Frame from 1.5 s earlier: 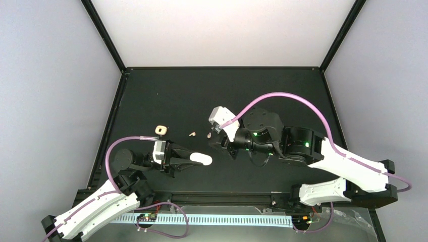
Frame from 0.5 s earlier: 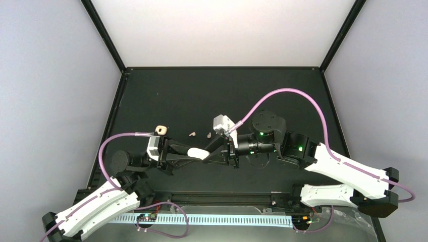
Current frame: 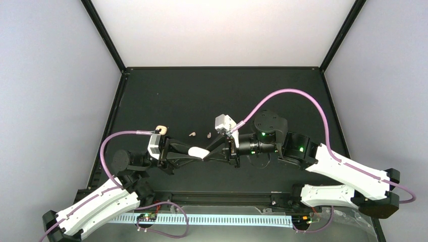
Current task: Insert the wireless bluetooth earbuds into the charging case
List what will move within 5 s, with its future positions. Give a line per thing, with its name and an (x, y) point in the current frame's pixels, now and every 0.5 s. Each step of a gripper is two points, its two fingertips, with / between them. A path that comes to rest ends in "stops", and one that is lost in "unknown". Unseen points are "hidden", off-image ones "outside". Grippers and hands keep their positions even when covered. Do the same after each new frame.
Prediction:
white oblong charging case: (199, 153) (212, 140) (224, 127) (234, 115) (227, 114) (231, 117) (231, 117) hidden (231, 117) stops
cream square charging case: (161, 130) (161, 130) (161, 130) (161, 130) (161, 130) (161, 130) hidden (161, 130) (161, 130) (164, 132) (176, 142)
left gripper: (201, 149)/(201, 159) (188, 142)/(194, 150) (175, 135)/(187, 140) (167, 130)/(182, 133) (182, 133)/(185, 134) (185, 131)/(188, 132) (176, 120)/(180, 125) (160, 113)/(168, 125) (164, 113)/(169, 124) (165, 117)/(169, 127) (176, 125)/(179, 135)
right gripper: (204, 150)/(203, 159) (214, 138)/(215, 146) (224, 127)/(227, 133) (232, 117)/(236, 122) (226, 114)/(230, 118) (229, 116)/(233, 120) (226, 116)/(233, 122) (209, 133)/(214, 137) (217, 135)/(221, 139) stops

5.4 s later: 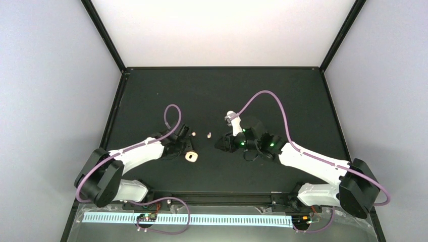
cream square charging case: (191, 156) (193, 157) hidden hidden hidden (209, 150) (227, 145) hidden hidden hidden hidden
left gripper: (191, 142)/(193, 150) (177, 122)/(183, 130) (161, 133)/(162, 137) (162, 134)/(163, 137) (163, 135)/(164, 138) (172, 136)/(173, 139) (201, 138)/(203, 140) (216, 140)/(217, 145) (224, 137)/(224, 146) (226, 136)/(225, 146) (222, 136)/(222, 145)
right gripper: (215, 144)/(217, 148) (201, 159)/(202, 166) (181, 155)/(189, 165) (183, 157)/(194, 166) (186, 158)/(196, 166) (200, 155)/(208, 154) (225, 150)/(231, 144) (224, 149)/(230, 142) (220, 147)/(226, 140) (217, 146)/(224, 139) (219, 139)/(223, 138)

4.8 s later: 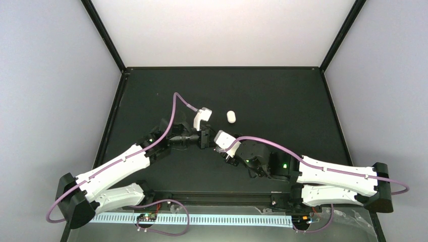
cream square charging case: hidden hidden (207, 134) (207, 144) (208, 144) stops
left gripper: (226, 137)/(225, 146) (217, 135)/(217, 143) (209, 132)/(209, 139) (209, 141)/(208, 149) (211, 142)/(210, 149) (213, 142)/(212, 149) (215, 140)/(213, 148) (215, 139)/(214, 147) (213, 140)/(213, 148) stops
right gripper: (217, 146)/(223, 139) (223, 130)/(221, 137) (229, 115)/(219, 136) (216, 134)/(214, 150) (215, 137)/(213, 150) (215, 139)/(213, 149) (217, 138)/(215, 147) (218, 135)/(215, 146) (219, 130)/(215, 145) (220, 125)/(216, 140) (221, 122)/(216, 136)

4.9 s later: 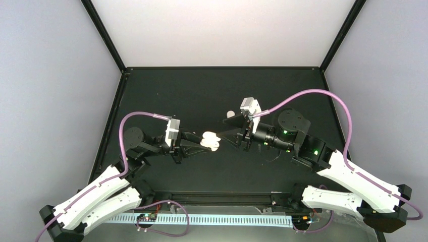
cream square charging case: (211, 142) (206, 145) stops
right gripper: (223, 121)/(217, 134) (214, 130)/(210, 145) (207, 139)/(206, 152) (208, 141)/(207, 152) (209, 142)/(207, 152) (210, 141)/(208, 151) (211, 140)/(209, 150) (213, 135)/(210, 146) (216, 130)/(212, 141) (219, 125)/(213, 137) (219, 124)/(213, 137)

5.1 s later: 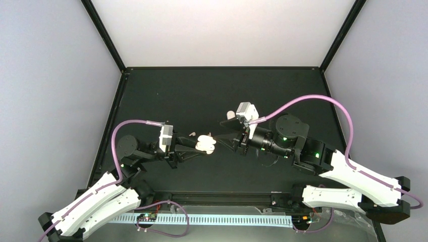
cream square charging case: (206, 144) (197, 148) (192, 150) (191, 151) (190, 151) (190, 151) (189, 152) (191, 150) (192, 148) (194, 145) (203, 138)
cream earbud: (193, 134) (193, 134) (193, 134) (193, 134) (192, 135) (192, 135) (191, 135) (200, 132) (212, 129) (225, 125) (245, 120)
left gripper: (207, 144)/(207, 153) (198, 148)/(198, 156) (194, 150)/(194, 158) (193, 151)/(193, 159) (192, 151)/(192, 159) (191, 151)/(191, 160) (191, 152)/(191, 160) (192, 150)/(192, 158) (194, 148)/(194, 156) (196, 145)/(196, 153) (204, 138)/(205, 146)
right gripper: (219, 124)/(213, 137) (216, 127)/(218, 133) (199, 129)/(204, 132) (190, 131)/(195, 134) (191, 133)/(194, 136) (191, 133)/(193, 136) (190, 134)/(192, 136) (199, 131)/(201, 133) (212, 127)/(214, 129) (226, 123)/(227, 125) (248, 118)/(248, 121)

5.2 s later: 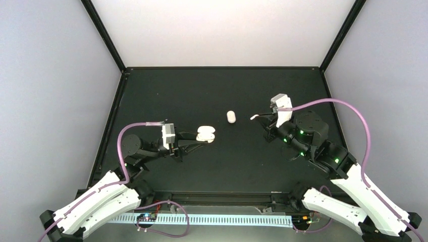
cream earbud: (254, 117) (238, 118) (219, 128) (213, 129) (209, 129) hidden hidden hidden hidden hidden hidden
right gripper: (257, 114)/(256, 118) (242, 115)/(240, 118) (222, 125)/(222, 128) (216, 126)/(216, 129) (212, 125)/(212, 129) (209, 125)/(209, 129) (207, 126)/(207, 129) (206, 126)/(206, 130) stops

